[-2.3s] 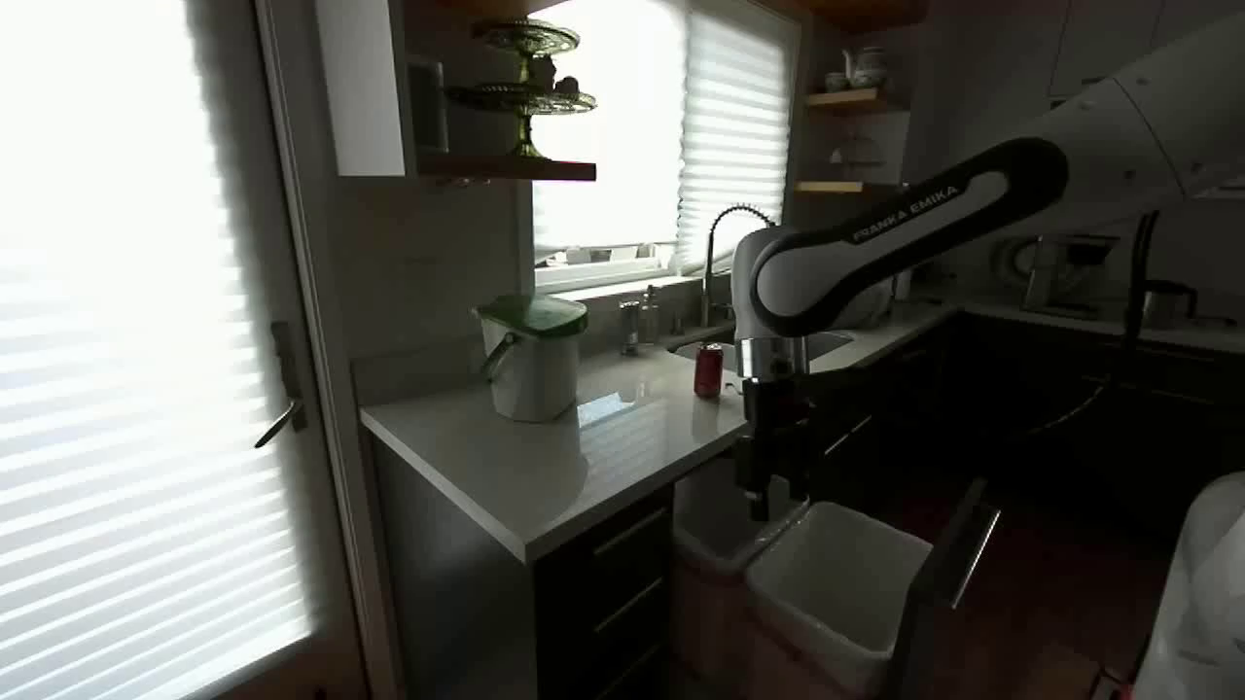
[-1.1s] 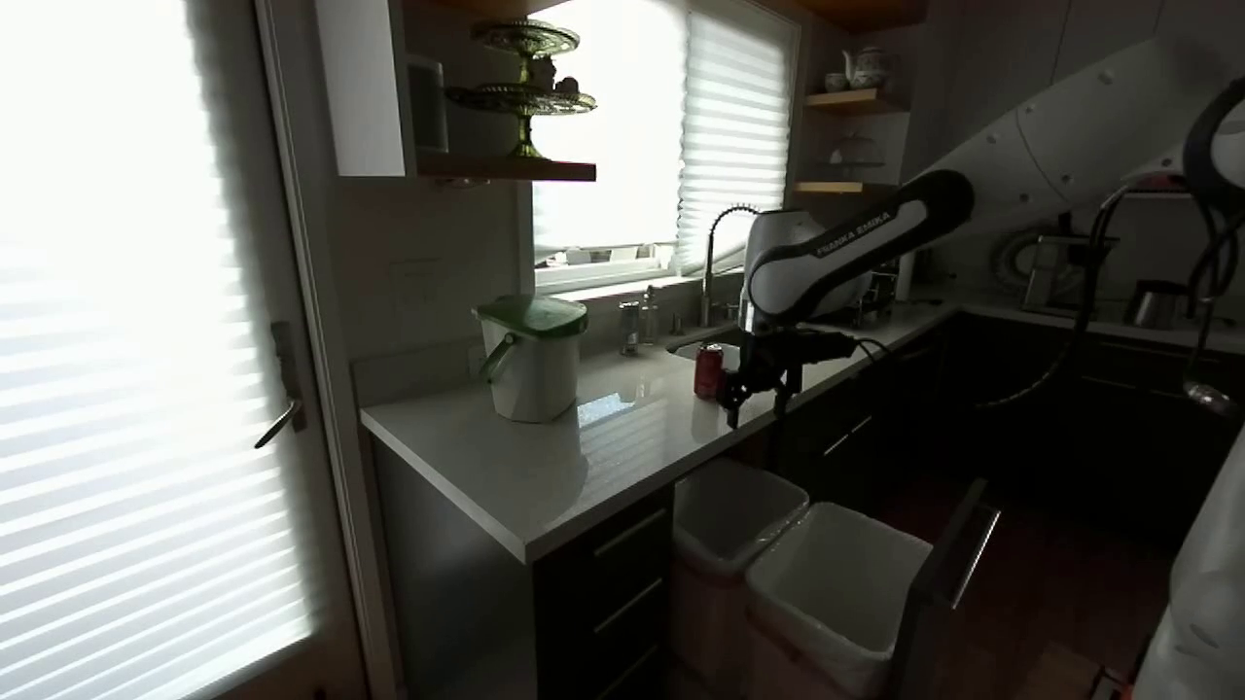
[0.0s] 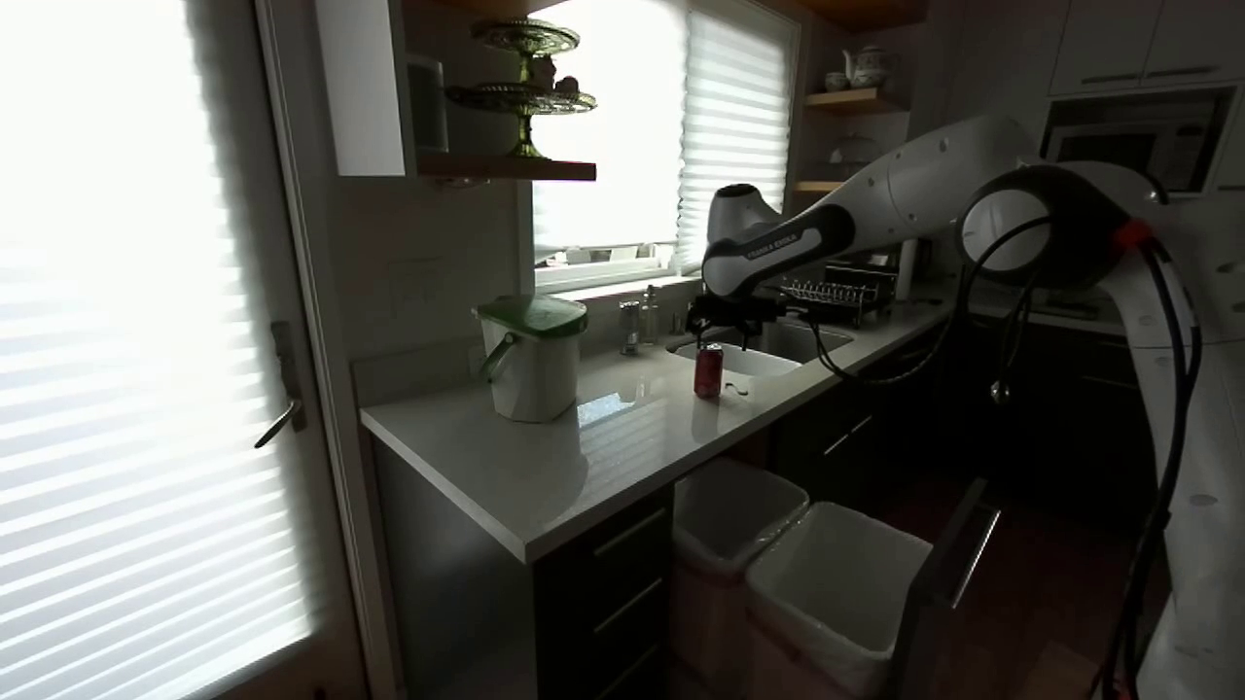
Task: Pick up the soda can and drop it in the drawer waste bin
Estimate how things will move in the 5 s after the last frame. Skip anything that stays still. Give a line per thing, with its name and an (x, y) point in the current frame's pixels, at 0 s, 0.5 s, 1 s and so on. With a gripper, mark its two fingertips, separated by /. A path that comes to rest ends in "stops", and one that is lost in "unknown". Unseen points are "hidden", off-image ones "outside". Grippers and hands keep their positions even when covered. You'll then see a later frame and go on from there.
red soda can: (708, 371) (708, 371) (708, 371) (708, 371) (708, 371) (708, 371) (706, 371) (716, 357) (741, 344) (760, 370) (780, 430)
gripper: (743, 347)/(702, 346) (747, 346)/(706, 344) (748, 354)/(710, 350) (744, 358)/(706, 352) (732, 361)/(695, 355) (727, 359)/(691, 355) (723, 362)/(693, 359) (727, 353)/(701, 352) (755, 334)/(727, 335) (777, 357)/(747, 357) (800, 416)/(768, 411)

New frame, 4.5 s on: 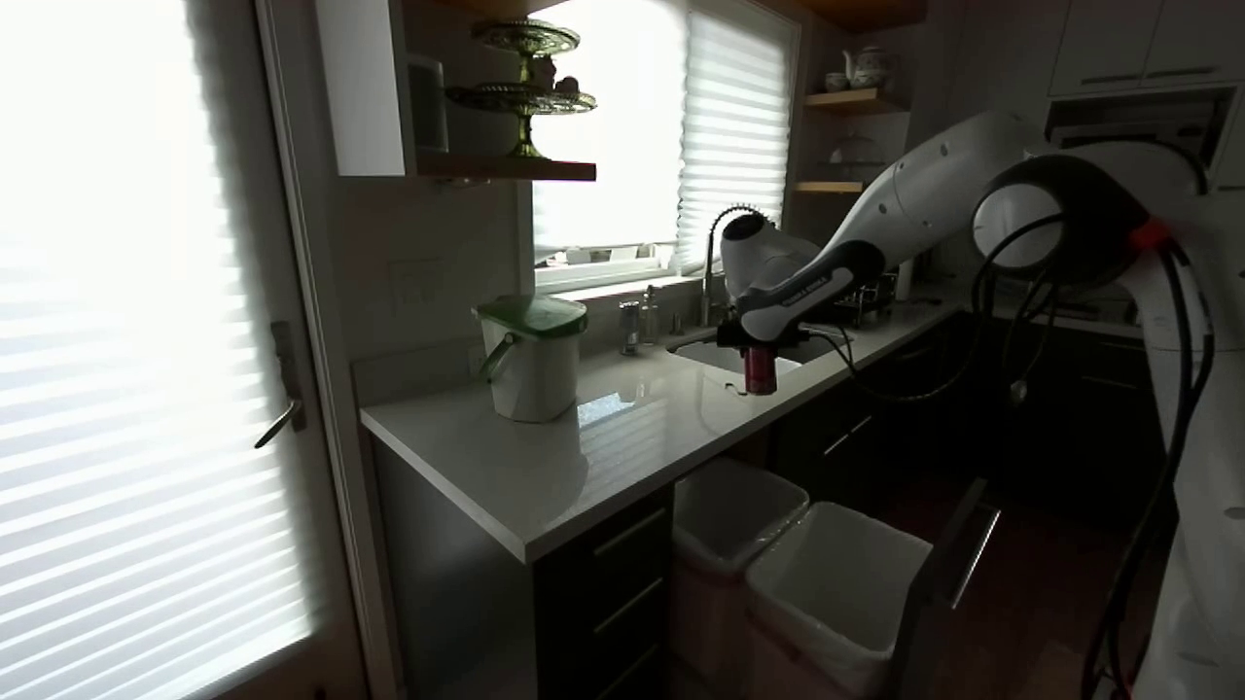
red soda can: (759, 366) (779, 426) (791, 445) (802, 462) (813, 478) (764, 473) (747, 494) (738, 501) hidden hidden hidden
gripper: (775, 354)/(745, 355) (798, 412)/(766, 407) (827, 446)/(795, 437) (828, 449)/(797, 439) (830, 472)/(799, 463) (782, 457)/(754, 449) (774, 472)/(747, 466) (765, 477)/(731, 467) (775, 487)/(738, 478) (794, 484)/(755, 482) (806, 500)/(768, 509)

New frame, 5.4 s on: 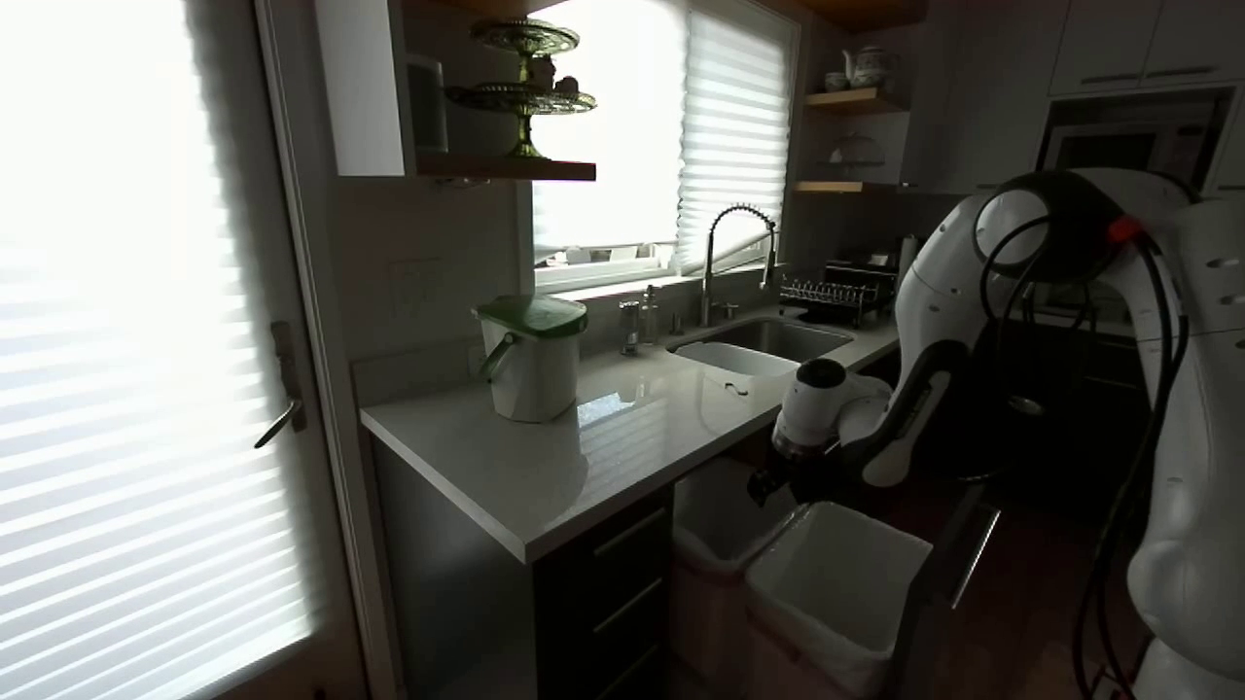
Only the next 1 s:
gripper: (796, 490)/(760, 504) (779, 454)/(743, 467) (778, 397)/(741, 408)

